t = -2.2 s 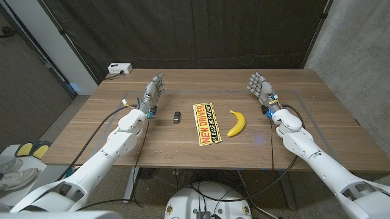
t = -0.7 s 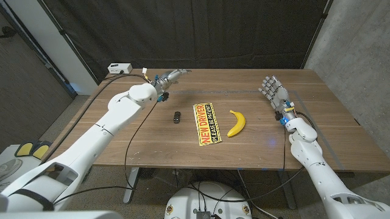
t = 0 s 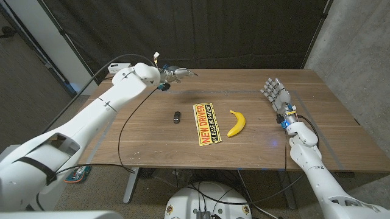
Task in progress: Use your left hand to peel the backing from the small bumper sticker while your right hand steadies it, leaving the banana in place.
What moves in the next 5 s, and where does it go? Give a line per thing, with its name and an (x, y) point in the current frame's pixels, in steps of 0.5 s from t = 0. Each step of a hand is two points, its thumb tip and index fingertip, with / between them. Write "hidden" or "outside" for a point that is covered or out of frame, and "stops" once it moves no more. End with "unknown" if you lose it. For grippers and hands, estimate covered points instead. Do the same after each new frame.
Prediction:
left robot hand: (180, 82)/(198, 76) (190, 79)/(201, 79) (197, 80)/(202, 82) (201, 82)/(204, 86) (205, 86)/(207, 91) (208, 91)/(208, 95) (208, 95)/(208, 97) (208, 99)/(209, 100) (209, 102)/(209, 101) (210, 104)/(210, 102) (210, 106)/(210, 103)
right robot hand: (261, 91)/(269, 79) (262, 91)/(270, 80) (263, 92)/(271, 80) (263, 92)/(272, 81) (264, 90)/(273, 79) (263, 88)/(273, 77) (259, 87)/(269, 76) (256, 86)/(264, 75) stops

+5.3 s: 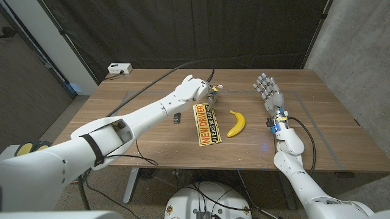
yellow NEW DRIVER bumper sticker: (207, 123) (207, 123) (206, 125) (206, 123) (207, 122) (212, 113) (217, 105) (222, 99) (228, 98) (231, 98) (231, 94)
left robot hand: (211, 108)/(211, 104) (210, 108)/(211, 104) (208, 108)/(208, 105) (207, 106)/(208, 103) (209, 103)/(211, 100) (215, 93)/(217, 90) (221, 83)/(223, 79) (228, 76)/(230, 72) (235, 76)/(237, 71) (240, 76)/(242, 71) (242, 76)/(244, 71)
right robot hand: (253, 85)/(263, 74) (253, 85)/(263, 74) (253, 85)/(262, 74) (253, 85)/(262, 74) (253, 85)/(262, 74) (253, 86)/(259, 75) (253, 88)/(257, 77) (253, 88)/(254, 78) (251, 85)/(251, 76) (247, 79)/(245, 73) (246, 76)/(243, 72)

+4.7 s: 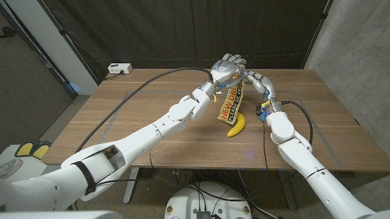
yellow NEW DRIVER bumper sticker: (233, 98) (230, 92) (236, 96) (243, 99) (222, 106) (224, 101) (233, 94) (238, 94) (239, 95) (242, 96) (249, 96)
left robot hand: (242, 76)/(244, 71) (241, 75)/(244, 71) (241, 77)/(244, 72) (241, 79)/(244, 74) (231, 83)/(233, 78) (231, 78)/(234, 72) (236, 72)/(238, 66) (239, 71)/(242, 66) stops
right robot hand: (246, 77)/(243, 72) (246, 75)/(243, 72) (247, 74)/(244, 71) (247, 72)/(246, 69) (252, 70)/(249, 67) (248, 67)/(248, 63) (244, 70)/(244, 67) stops

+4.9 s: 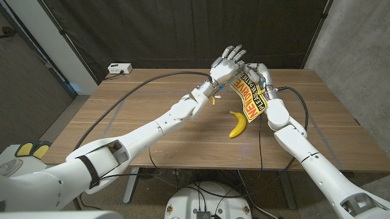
yellow NEW DRIVER bumper sticker: (249, 96) (249, 96) (249, 97) (252, 93) (251, 89) (248, 86) (241, 89) (226, 103) (220, 122) stops
left robot hand: (241, 72)/(244, 67) (243, 71)/(246, 66) (245, 71)/(248, 67) (245, 71)/(248, 67) (244, 71)/(247, 67) (243, 71)/(246, 67) (244, 71)/(246, 67) (245, 69)/(242, 68) (243, 67)/(239, 66) (239, 70)/(236, 65) (233, 77)/(228, 69)
right robot hand: (245, 68)/(244, 65) (246, 67)/(246, 64) (248, 68)/(247, 65) (248, 69)/(247, 66) (248, 69)/(247, 66) (247, 69)/(247, 66) (248, 67)/(247, 64) (252, 64)/(247, 62) (253, 62)/(247, 59) (252, 61)/(245, 58) (250, 62)/(244, 59)

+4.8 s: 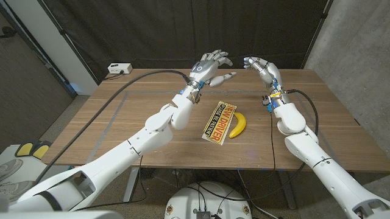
left robot hand: (236, 74)/(232, 65) (228, 83)/(223, 74) (221, 95)/(217, 88) (212, 108)/(212, 100) (206, 116)/(210, 107) (202, 124)/(207, 113) (199, 129)/(205, 119) (197, 131)/(204, 120) (199, 132)/(207, 120) (201, 133)/(209, 120) (203, 134)/(211, 122)

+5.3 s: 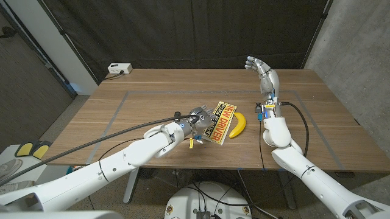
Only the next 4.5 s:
yellow NEW DRIVER bumper sticker: (220, 122) (220, 122) (220, 122) (220, 121) (217, 116) (216, 112) (218, 109) (220, 97) (221, 87) (218, 81)
left robot hand: (205, 134)/(213, 125) (205, 134)/(210, 129) (206, 134)/(209, 131) (205, 131)/(207, 128) (201, 123)/(203, 120) (200, 114)/(202, 111) (204, 106)/(205, 103) (209, 84)/(211, 80) (209, 68)/(212, 64) (207, 63)/(210, 59)
right robot hand: (253, 62)/(248, 57) (253, 62)/(247, 57) (252, 62)/(246, 57) (251, 62)/(245, 57) (251, 61)/(245, 56) (252, 61)/(246, 56) (253, 61)/(247, 56) (253, 62)/(249, 58) (250, 66)/(251, 58) (247, 67)/(254, 55)

